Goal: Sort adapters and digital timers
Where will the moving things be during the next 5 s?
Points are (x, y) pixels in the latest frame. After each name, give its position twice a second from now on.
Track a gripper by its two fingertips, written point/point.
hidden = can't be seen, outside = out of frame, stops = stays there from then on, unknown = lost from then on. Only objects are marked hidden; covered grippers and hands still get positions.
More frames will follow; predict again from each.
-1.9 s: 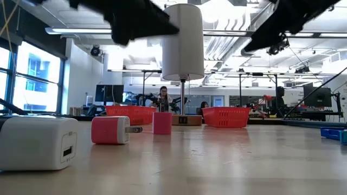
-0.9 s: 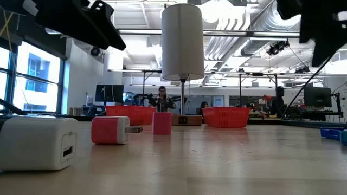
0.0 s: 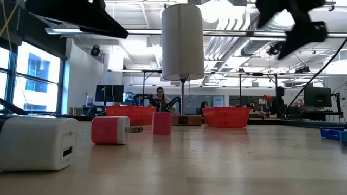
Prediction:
blue digital timer: (334, 133) (334, 133) (334, 133) (334, 133) (334, 133) (334, 133) (334, 133) (324, 133) (293, 125) (250, 99) (213, 48)
robot's left gripper: (127, 32)/(114, 24) (128, 37)/(115, 30) (129, 44)/(121, 35) (131, 40)/(123, 29) (135, 43)/(128, 38) (127, 56)/(118, 58) (124, 59)/(112, 63) (123, 60)/(111, 63) (127, 60)/(118, 63) (140, 27)/(138, 25) (154, 5)/(156, 4)
robot's right gripper: (260, 33)/(280, 60) (298, 81)/(323, 88) (326, 120)/outside (325, 123)/(345, 112) (315, 123)/(345, 117) (339, 140)/outside (332, 145)/outside (338, 143)/outside (308, 138)/(316, 135) (253, 109)/(255, 106) (218, 53)/(221, 51)

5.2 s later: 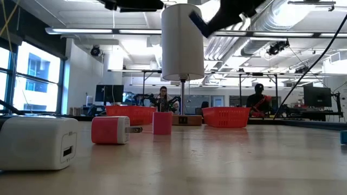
blue digital timer: (200, 24) (188, 7) (182, 2) (180, 1) (179, 1) (173, 2) (154, 22) (134, 62) (124, 95) hidden hidden
robot's left gripper: (158, 8)/(164, 6) (169, 8)/outside outside outside outside outside (157, 8)/(158, 3) (130, 65)/(134, 64) (126, 95)/(131, 94) (130, 105)/(135, 106) (126, 109)/(132, 109)
robot's right gripper: (203, 33)/(206, 33) (183, 5)/(185, 7) (178, 1)/(180, 5) outside outside outside/(175, 2) (193, 13)/(188, 25) (193, 14)/(188, 26) (190, 16)/(187, 28) stops

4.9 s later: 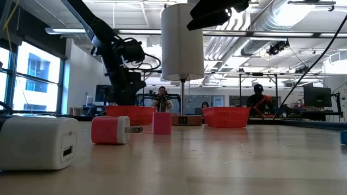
robot's left gripper: (126, 109)/(131, 109) (126, 109)/(134, 109) (123, 102)/(130, 103) (112, 72)/(114, 68) (58, 74)/(50, 69) (3, 86)/outside outside outside outside outside outside
robot's right gripper: (190, 17)/(188, 29) (192, 14)/(188, 28) (192, 15)/(188, 28) (190, 20)/(187, 32) (190, 21)/(187, 34) (189, 16)/(186, 31) (188, 14)/(184, 30) (187, 15)/(183, 30) (185, 12)/(183, 29) (185, 12)/(183, 29) (188, 7)/(183, 28)

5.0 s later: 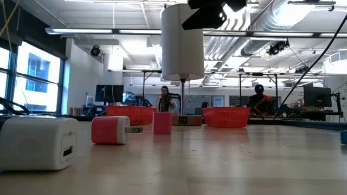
robot's left gripper: outside outside outside outside outside outside outside outside outside outside (21, 18)/(26, 5)
robot's right gripper: (188, 7)/(183, 28) (188, 8)/(183, 28) (188, 8)/(183, 28) (188, 8)/(183, 28) (189, 7)/(183, 28) (194, 4)/(185, 27) (194, 4)/(184, 27) (194, 4)/(185, 27) outside/(189, 19) outside/(190, 21) (210, 9)/(194, 32)

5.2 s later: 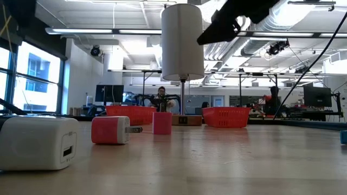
robot's left gripper: (28, 26)/(33, 15) outside outside outside outside outside outside outside outside outside outside
robot's right gripper: (215, 19)/(198, 42) outside/(203, 29) outside/(210, 21) stops

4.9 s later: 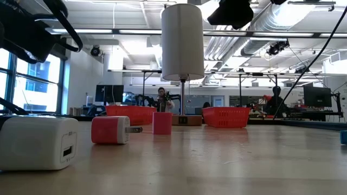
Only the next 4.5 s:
green digital timer: hidden (23, 71) (92, 2) hidden hidden hidden hidden hidden hidden (235, 27)
robot's left gripper: outside (41, 73)/(44, 70) outside outside outside outside outside outside outside (205, 45)/(213, 19)
robot's right gripper: outside/(210, 21) outside/(213, 20) outside outside outside outside outside outside outside (240, 50)/(236, 51)

